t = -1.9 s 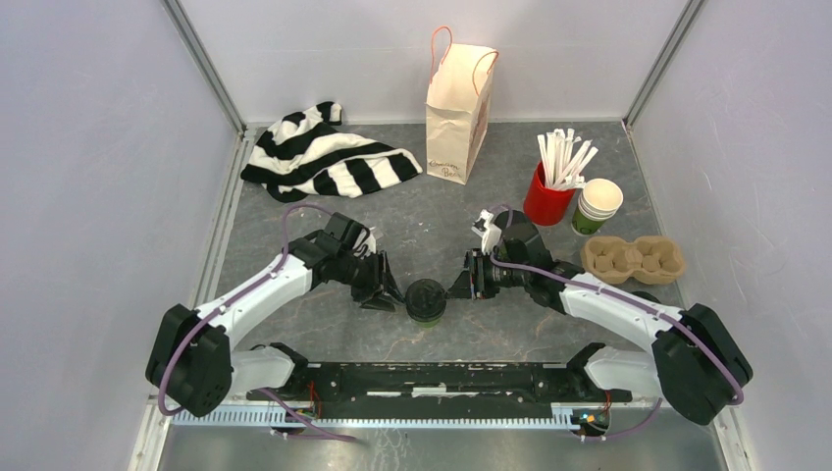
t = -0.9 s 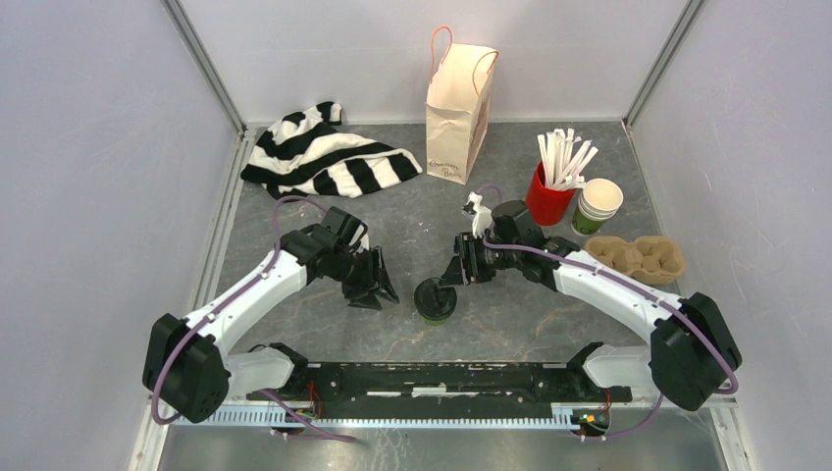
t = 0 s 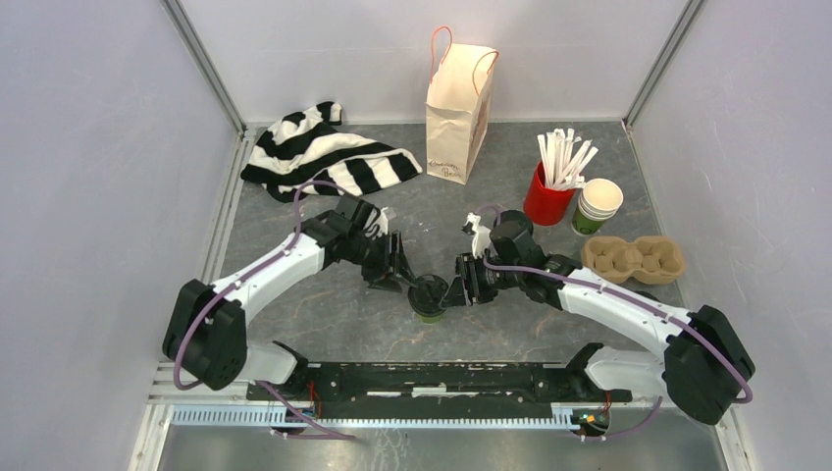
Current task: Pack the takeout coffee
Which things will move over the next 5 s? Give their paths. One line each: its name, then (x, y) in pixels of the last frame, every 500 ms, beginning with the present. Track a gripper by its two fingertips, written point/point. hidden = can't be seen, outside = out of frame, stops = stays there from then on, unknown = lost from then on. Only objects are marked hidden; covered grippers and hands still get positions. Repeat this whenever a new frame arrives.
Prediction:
robot's left gripper: (403, 290)/(417, 284) (404, 303)/(416, 298) (388, 293)/(402, 286) (389, 296)/(402, 289) (391, 295)/(404, 289) (393, 296)/(405, 290) (391, 296)/(403, 292) (393, 297)/(404, 293) (381, 295)/(398, 290) (394, 277)/(411, 271) (399, 284)/(410, 280)
robot's right gripper: (442, 304)/(452, 301) (444, 286)/(456, 283) (450, 283)/(462, 282) (450, 290)/(459, 290) (449, 291)/(457, 291) (447, 290)/(455, 291) (446, 290)/(453, 290) (446, 290)/(453, 290) (444, 279)/(454, 278) (442, 296)/(451, 294) (439, 284)/(445, 284)

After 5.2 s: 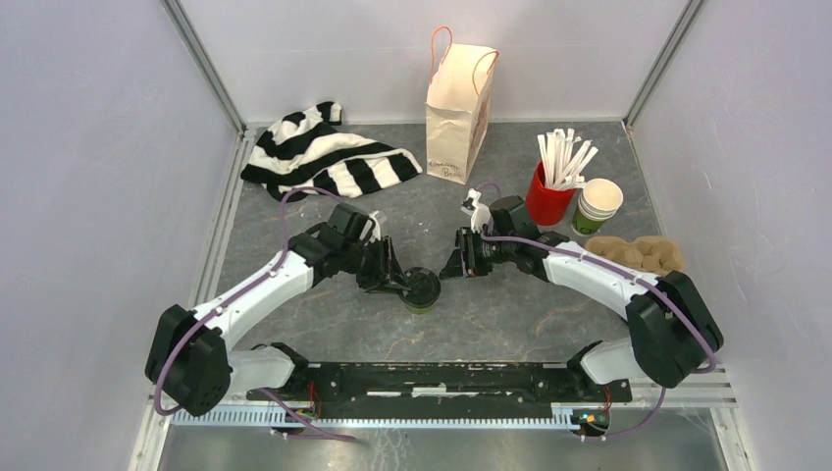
robot's left gripper: (399, 291)/(410, 287) (390, 292)/(406, 286) (394, 299)/(403, 295) (386, 294)/(408, 284) (384, 290)/(394, 285) (384, 296)/(395, 290) (386, 297)/(395, 292) (386, 297)/(396, 292) (374, 282)/(393, 273) (347, 266)/(377, 253) (337, 268)/(368, 254)
robot's right gripper: (439, 277)/(446, 276) (437, 281)/(450, 280) (433, 284)/(442, 283) (435, 283)/(443, 282) (435, 283)/(443, 282) (434, 283)/(443, 282) (433, 284)/(441, 283) (435, 285)/(443, 284) (427, 282)/(444, 277) (401, 290)/(424, 265) (404, 301)/(426, 271)

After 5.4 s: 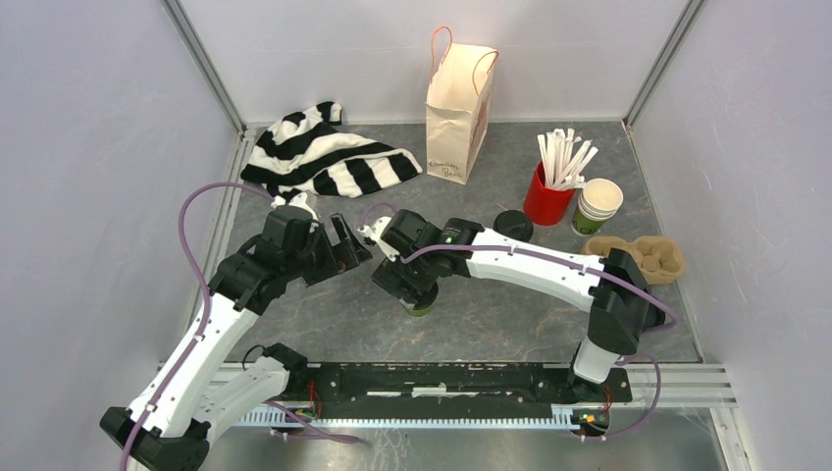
green cup with black lid: (417, 291) (431, 287) (456, 280) (482, 272) (508, 273) (522, 272) (531, 273) stops
robot's left gripper: (337, 268)/(368, 254) (337, 268)/(368, 255) (337, 270)/(368, 256) (338, 273)/(369, 260) (340, 274)/(371, 260) (339, 274)/(371, 261) (339, 270)/(370, 256) (345, 260)/(378, 250) (346, 266)/(378, 256) (349, 268)/(381, 257) (353, 268)/(385, 258)
robot's right gripper: (403, 300)/(424, 270) (407, 296)/(428, 269) (428, 285)/(453, 263) (470, 269)/(499, 255) (497, 269)/(530, 261) (509, 266)/(545, 262) (517, 278)/(554, 269) (513, 275)/(550, 268) (514, 271)/(550, 269) (516, 271)/(552, 269) (524, 253)/(562, 249)

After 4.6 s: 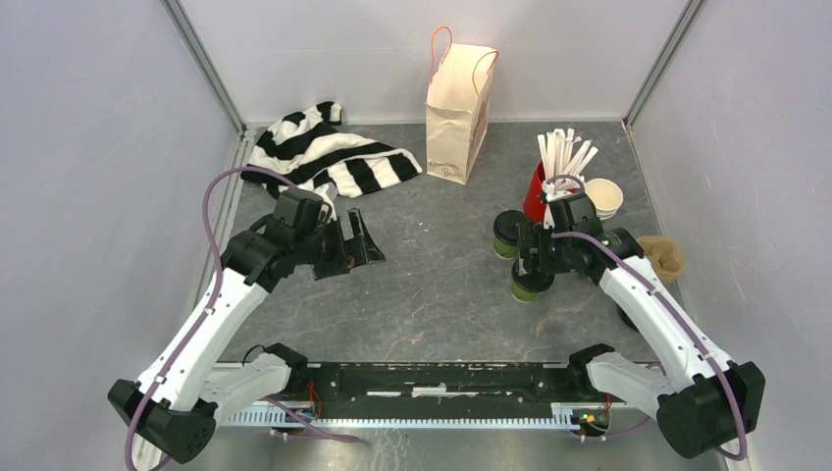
paper bag with orange handles: (459, 115) (459, 115) (459, 115) (459, 115) (459, 115) (450, 146) (427, 194) (382, 247) (379, 258) stops
robot's left gripper: (351, 268)/(383, 258) (354, 270)/(385, 261) (344, 270)/(376, 265) (340, 239)/(376, 235) (342, 218)/(379, 212) (335, 211)/(372, 204) (324, 200)/(360, 193) (307, 200)/(341, 188) (306, 213)/(339, 196) (326, 231)/(345, 222) (334, 218)/(337, 217)
robot's right gripper: (519, 267)/(556, 264) (520, 247)/(557, 244) (498, 180)/(530, 188) (476, 93)/(509, 98) (457, 55)/(476, 56) (447, 68)/(447, 68) (385, 153)/(385, 153) (372, 172)/(372, 172) (398, 199)/(398, 199) (418, 191)/(444, 183) (558, 210)/(596, 212)

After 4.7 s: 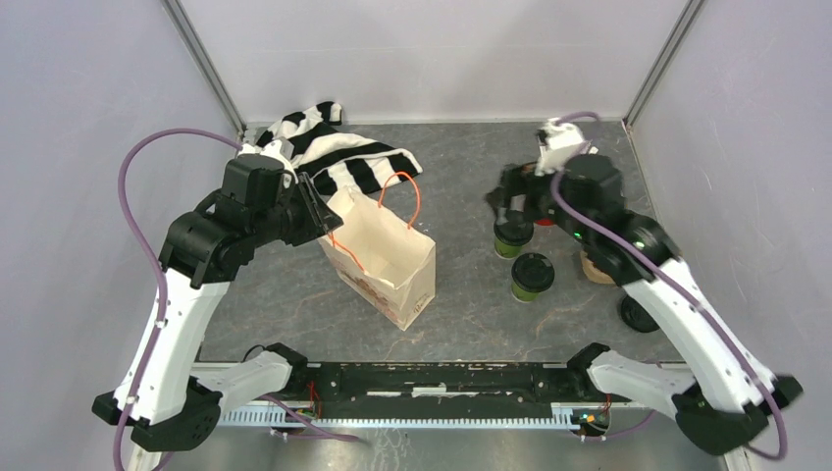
robot's right gripper: (487, 194)/(525, 184) (577, 250)/(606, 258) (583, 250)/(602, 256) (584, 258)/(594, 261) (583, 256)/(594, 260) (583, 254)/(594, 259) (586, 253)/(594, 256) stops

